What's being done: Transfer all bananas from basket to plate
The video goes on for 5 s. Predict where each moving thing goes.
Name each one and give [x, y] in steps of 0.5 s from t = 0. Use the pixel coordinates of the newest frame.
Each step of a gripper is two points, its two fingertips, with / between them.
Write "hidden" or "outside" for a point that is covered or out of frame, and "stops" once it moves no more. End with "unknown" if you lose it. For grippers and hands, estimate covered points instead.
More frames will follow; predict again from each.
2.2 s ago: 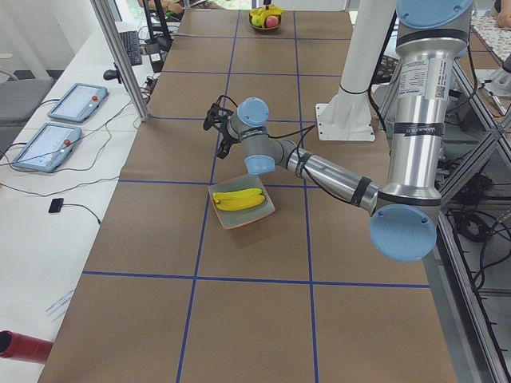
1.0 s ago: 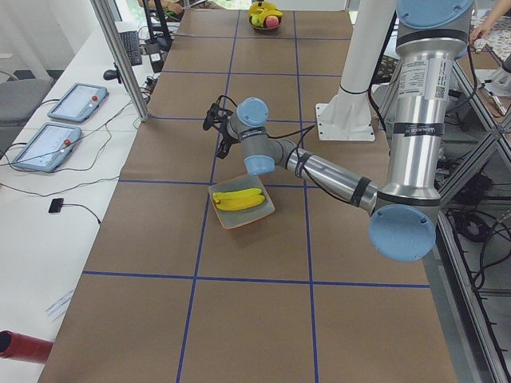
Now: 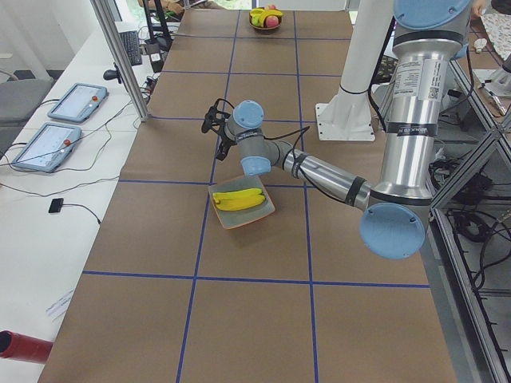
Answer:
yellow banana: hidden [228, 3] [227, 19] [225, 37] [224, 53] [227, 59] [231, 64] [232, 73] [234, 89] [236, 116] [236, 142]
robot's left gripper: [219, 155]/[227, 134] [217, 143]/[225, 123] [228, 108]/[235, 88] [240, 86]/[246, 66] [246, 82]/[253, 62] [248, 81]/[255, 61] [249, 81]/[256, 62] [251, 76]/[254, 69] [253, 89]/[255, 81] [252, 121]/[254, 114] [246, 155]/[249, 148]
robot's right gripper: outside [226, 1]/outside [218, 18]/[221, 17] [218, 36]/[221, 36] [226, 52]/[228, 53] [235, 62]/[236, 63] [239, 64]/[240, 65] [239, 61]/[240, 64] [239, 51]/[241, 55] [231, 52]/[234, 52] [227, 45]/[229, 40]

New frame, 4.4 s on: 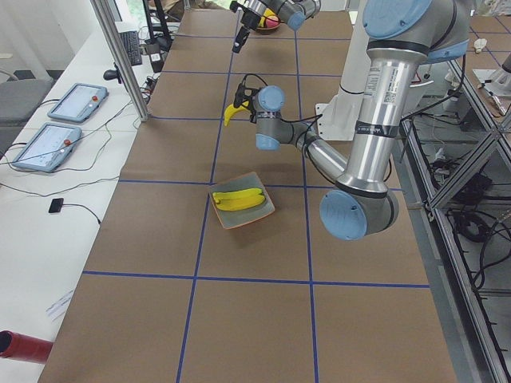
yellow banana: [236, 111] [236, 137] [237, 162] [237, 188] stops
robot's left gripper: [252, 114]/[255, 106] [248, 149]/[251, 141] [240, 176]/[244, 169] [235, 188]/[242, 178] [235, 178]/[247, 163] [235, 163]/[247, 149] [234, 160]/[247, 146] stops
robot's right gripper: [233, 53]/[236, 53] [227, 47]/[230, 43] [229, 35]/[229, 28] [230, 24]/[229, 17] [233, 13]/[231, 6] [249, 7]/outside [267, 7]/[262, 2] [276, 12]/[271, 9] stops

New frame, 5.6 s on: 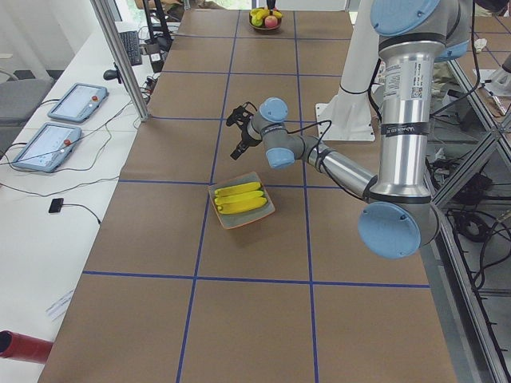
yellow banana: [268, 14] [259, 8] [250, 3] [239, 8] [228, 14] [228, 23] [229, 32] [234, 36] [235, 37] [236, 38] [239, 38]
robot's left gripper: [233, 157]/[246, 143] [234, 158]/[246, 144] [233, 157]/[246, 142] [228, 140]/[239, 125] [235, 106]/[243, 87] [243, 75]/[248, 54] [242, 65]/[246, 43] [244, 65]/[248, 43] [253, 63]/[257, 41] [259, 61]/[263, 40] [261, 58]/[265, 40]
robot's right gripper: [271, 17]/[270, 15] [267, 14]/[265, 12] [253, 5]/[251, 3] [240, 10]/[239, 9] [231, 17]/[231, 16] [222, 29]/[223, 29] [233, 41]/[234, 42] [243, 41]/[243, 44] [243, 42]/[243, 45] [244, 42]/[244, 46] [248, 43]/[248, 48]

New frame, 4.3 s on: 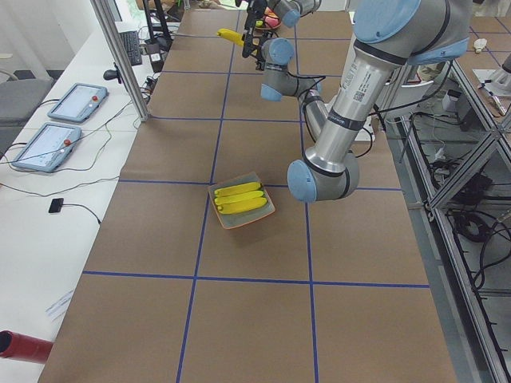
yellow banana: [235, 37] [238, 38] [241, 39] [244, 39] [245, 58] [246, 77] [246, 99] [245, 131] [244, 156] [244, 169] [241, 177]
robot's left gripper: [257, 62]/[262, 40] [260, 59]/[265, 40] [261, 57]/[266, 40] [263, 54]/[265, 44] [263, 56]/[265, 47] [265, 74]/[267, 65] [266, 111]/[267, 102] [266, 143]/[265, 135] [263, 162]/[261, 155] [264, 176]/[261, 169] [261, 181]/[259, 174]
robot's right gripper: [243, 42]/[243, 46] [246, 42]/[246, 47] [251, 44]/[250, 49] [252, 42]/[252, 48] [253, 35]/[251, 46] [245, 30]/[243, 40] [230, 33]/[231, 37] [223, 30]/[224, 28] [224, 20]/[223, 16] stops

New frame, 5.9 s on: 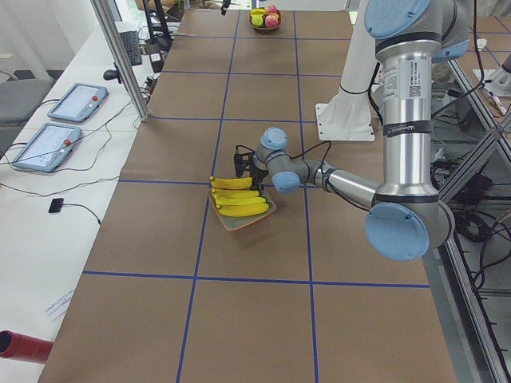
robot's left gripper: [252, 189]/[250, 182] [251, 195]/[250, 180] [246, 187]/[244, 166] [226, 188]/[231, 168] [210, 207]/[223, 189] [216, 243]/[230, 220] [239, 271]/[250, 244] [245, 268]/[255, 240] [250, 272]/[259, 244] [255, 275]/[263, 247] [267, 287]/[273, 258]
robot's right gripper: [223, 16]/[223, 13] [223, 16]/[223, 13] [223, 13]/[223, 9] [226, 4]/outside outside outside outside outside outside outside outside

